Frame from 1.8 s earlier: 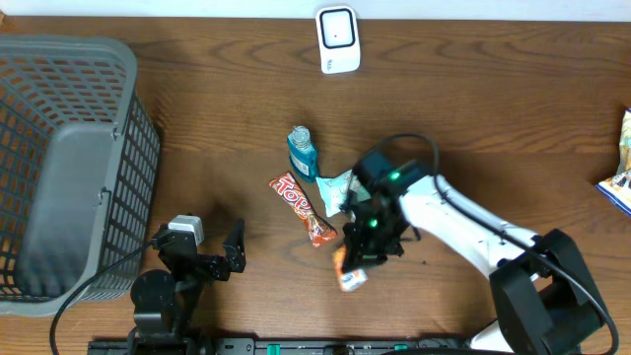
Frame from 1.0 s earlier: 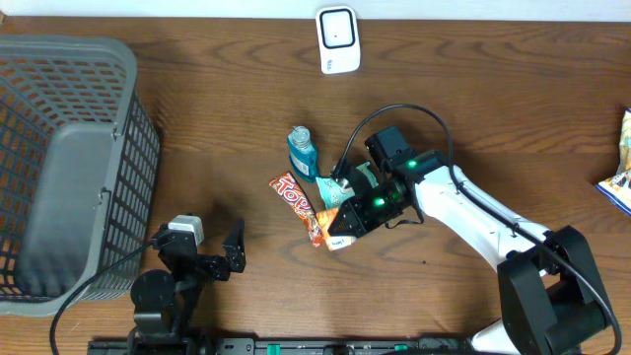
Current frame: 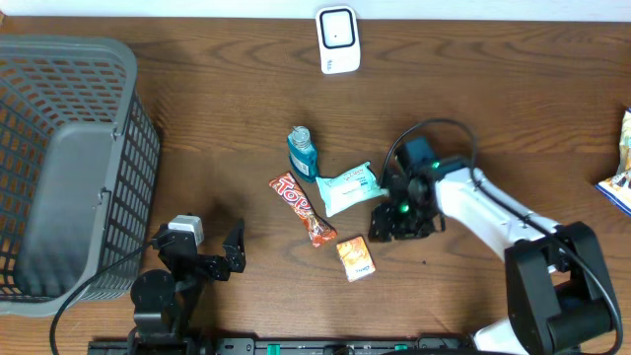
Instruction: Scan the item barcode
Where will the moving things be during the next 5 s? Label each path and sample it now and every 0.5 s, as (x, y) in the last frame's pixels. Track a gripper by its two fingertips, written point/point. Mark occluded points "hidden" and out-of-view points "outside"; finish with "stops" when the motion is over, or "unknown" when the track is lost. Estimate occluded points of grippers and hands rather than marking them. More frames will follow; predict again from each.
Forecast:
small orange packet: (356, 258) (356, 258) (355, 259) (362, 250) (373, 234) (376, 227) (376, 227) (374, 226) (370, 232) (363, 256) (360, 266)
robot's right gripper: (371, 238)/(393, 236) (374, 248)/(388, 255) (363, 264)/(379, 274) (354, 254)/(380, 274) (377, 221)/(409, 237) (388, 215)/(412, 227) (378, 219)/(398, 239) (379, 225)/(386, 234) (375, 240)/(375, 240) (367, 262)/(367, 263) (366, 265)/(366, 265)

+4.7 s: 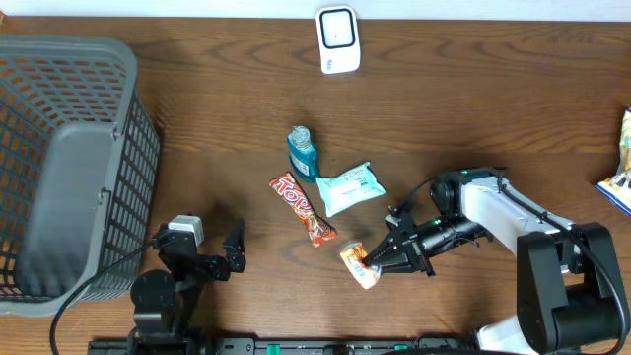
small orange packet: (360, 265) (360, 266) (361, 267) (351, 204) (352, 129) (355, 56) (341, 19) hidden hidden hidden (595, 149)
robot's right gripper: (367, 266)/(367, 266) (366, 264)/(366, 265) (367, 267)/(367, 268) (355, 228)/(355, 228) (362, 118)/(362, 118) (369, 48)/(369, 48) (354, 7)/(354, 7) (367, 33)/(367, 33) (559, 68)/(559, 68) (587, 124)/(628, 144) (556, 65)/(600, 94)

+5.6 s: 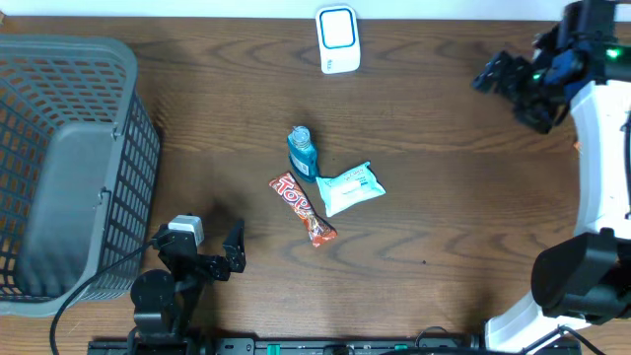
light teal wipes pack: (350, 188) (350, 188) (350, 188) (350, 188) (350, 188) (353, 195) (366, 214) (371, 218) (367, 217) stops
robot's right gripper: (469, 87)/(509, 115) (388, 128)/(436, 140) (358, 172)/(397, 172) (352, 161)/(370, 161) (332, 138)/(354, 136) (323, 163)/(334, 162) (338, 200)/(349, 198) (366, 186)/(381, 183) (339, 223)/(343, 221) (377, 244)/(377, 244) (353, 216)/(371, 202)

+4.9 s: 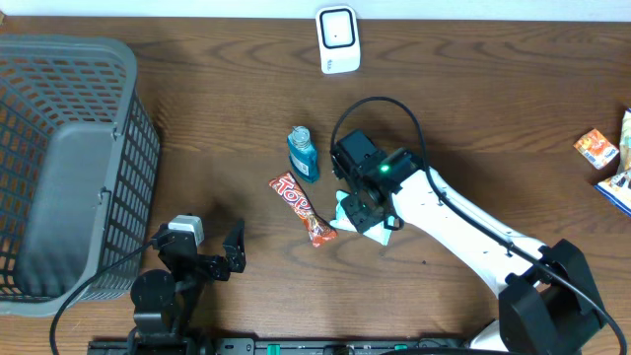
light teal wipes pack: (363, 218) (362, 218) (361, 218) (363, 222) (368, 230) (359, 229) (352, 220) (351, 216) (351, 216) (367, 197) (374, 154)
robot's right gripper: (356, 216)/(374, 204) (348, 235)/(364, 213) (355, 227)/(374, 201) (361, 225)/(374, 208) (371, 232)/(373, 230) (359, 234)/(360, 234) (350, 222)/(350, 223) (349, 220)/(349, 221) (349, 220)/(349, 221) (362, 209)/(363, 209) (387, 160)/(387, 160)

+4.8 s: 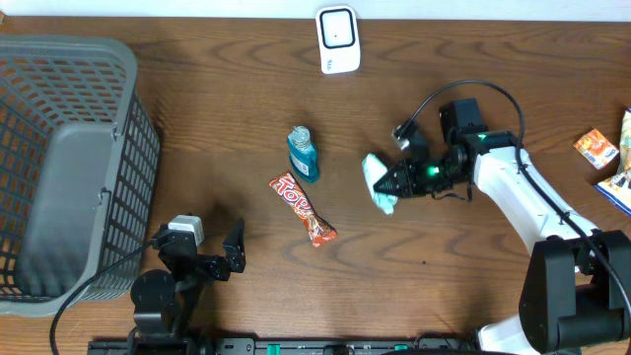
light teal wipes pack: (380, 183) (366, 109) (347, 42) (349, 24) (423, 76) (555, 120) (571, 135) stops
robot's right gripper: (377, 187)/(378, 187) (380, 113)/(381, 113) (344, 39)/(345, 39) (341, 24)/(342, 24) (442, 67)/(443, 67) (571, 119)/(572, 119) (581, 96)/(625, 122) (510, 20)/(561, 47) (355, 84)/(409, 76) (353, 121)/(406, 105) (340, 166)/(384, 142)

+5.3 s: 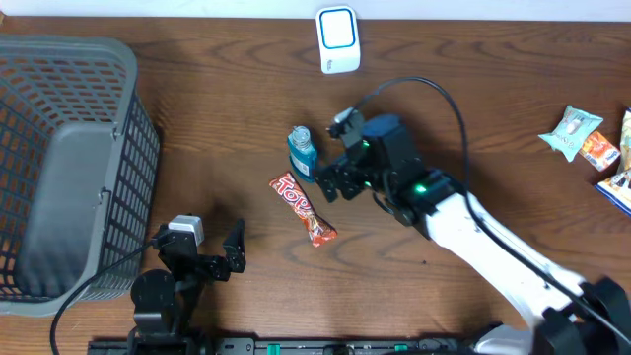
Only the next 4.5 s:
blue mouthwash bottle: (303, 155) (303, 155) (303, 155) (303, 155) (303, 156) (315, 157) (332, 156) (336, 161) hidden hidden
robot's right gripper: (310, 170)/(348, 144) (284, 158)/(320, 129) (278, 146)/(313, 117) (275, 154)/(301, 129) (285, 147)/(294, 138) (306, 151)/(315, 143) (334, 142)/(335, 137) (334, 142)/(336, 136) (333, 124)/(343, 117) (362, 67)/(375, 61)

